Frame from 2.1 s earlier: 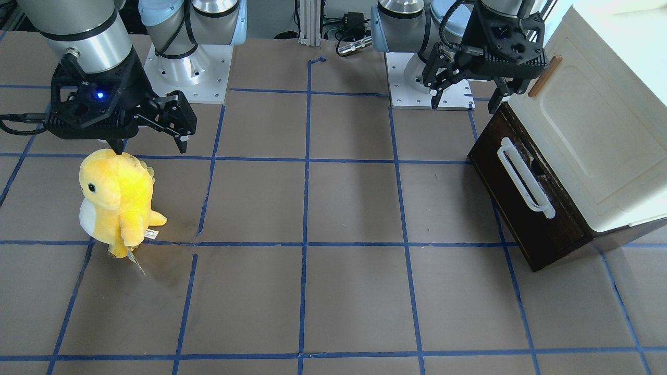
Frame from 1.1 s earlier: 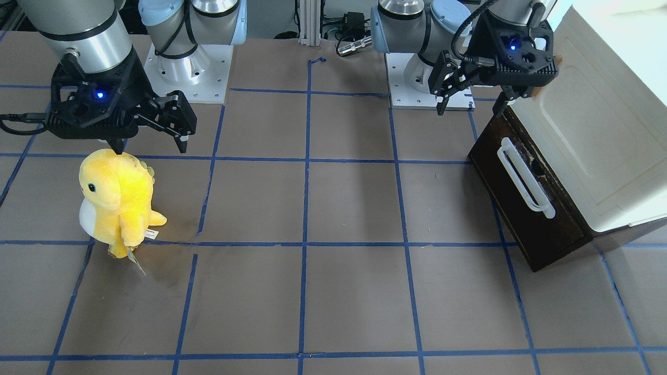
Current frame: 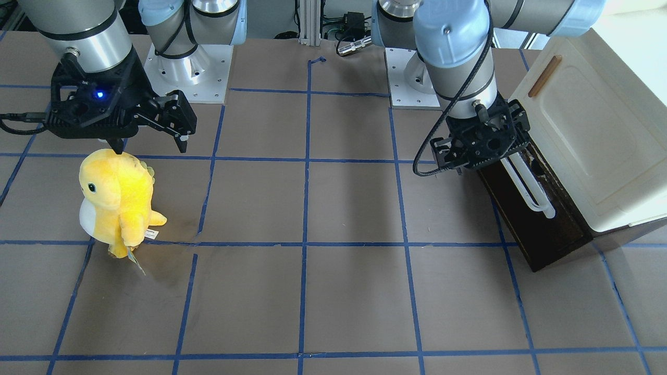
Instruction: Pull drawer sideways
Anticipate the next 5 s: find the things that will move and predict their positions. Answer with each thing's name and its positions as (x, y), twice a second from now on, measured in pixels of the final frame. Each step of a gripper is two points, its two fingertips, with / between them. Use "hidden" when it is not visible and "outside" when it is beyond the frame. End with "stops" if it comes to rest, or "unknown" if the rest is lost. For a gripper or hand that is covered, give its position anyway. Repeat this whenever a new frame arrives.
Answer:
robot's left gripper: (506, 148)/(458, 169) (527, 157)/(486, 181) (533, 167)/(495, 187) (527, 182)/(494, 196) (526, 183)/(496, 195) (529, 184)/(500, 195) (533, 181)/(503, 193) (533, 177)/(505, 189) (531, 177)/(512, 185) stops

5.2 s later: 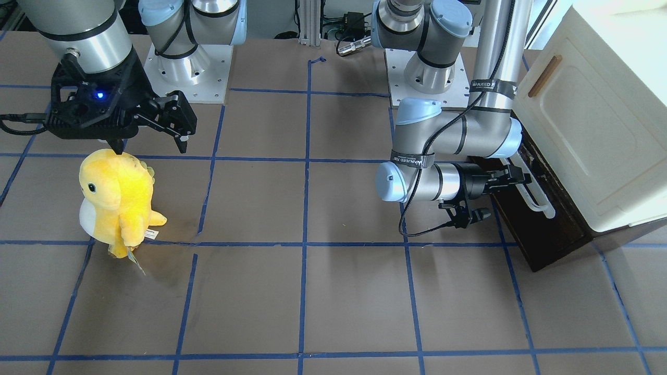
dark brown drawer with white handle: (554, 182) (554, 182) (554, 182) (554, 182) (554, 182) (554, 183) (553, 184) (552, 184) (546, 185) (540, 186) (535, 187)
robot's left gripper: (529, 178)/(515, 184) (528, 179)/(517, 184) (528, 179)/(517, 183) (527, 180)/(519, 183) (527, 180)/(520, 183) (527, 182)/(519, 185) (525, 184)/(518, 187) (522, 185)/(515, 188) (517, 186)/(510, 189) (505, 186)/(498, 189) (500, 187)/(493, 190)

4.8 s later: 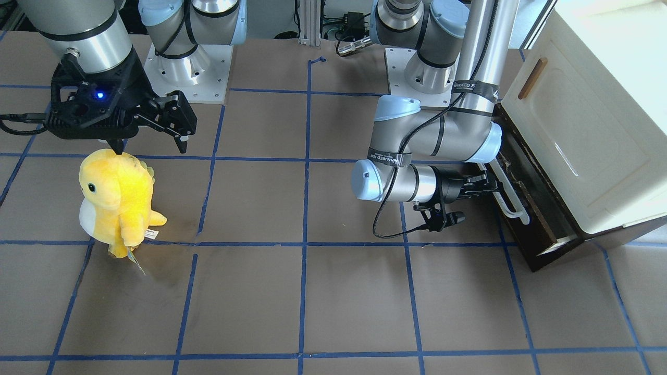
robot's left gripper: (501, 187)/(494, 190) (500, 187)/(492, 190) (499, 186)/(491, 189) (495, 189)/(487, 192) (491, 190)/(484, 193) (486, 192)/(478, 194) (492, 189)/(470, 196) (495, 184)/(459, 196) (481, 176)/(435, 185) (471, 156)/(417, 158) (485, 128)/(427, 123)

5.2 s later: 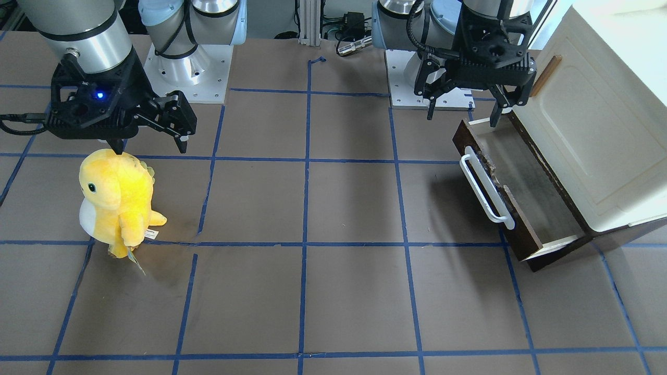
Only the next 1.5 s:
robot's left gripper: (488, 124)/(431, 118) (494, 123)/(437, 117) (508, 109)/(454, 104) (508, 99)/(456, 97)

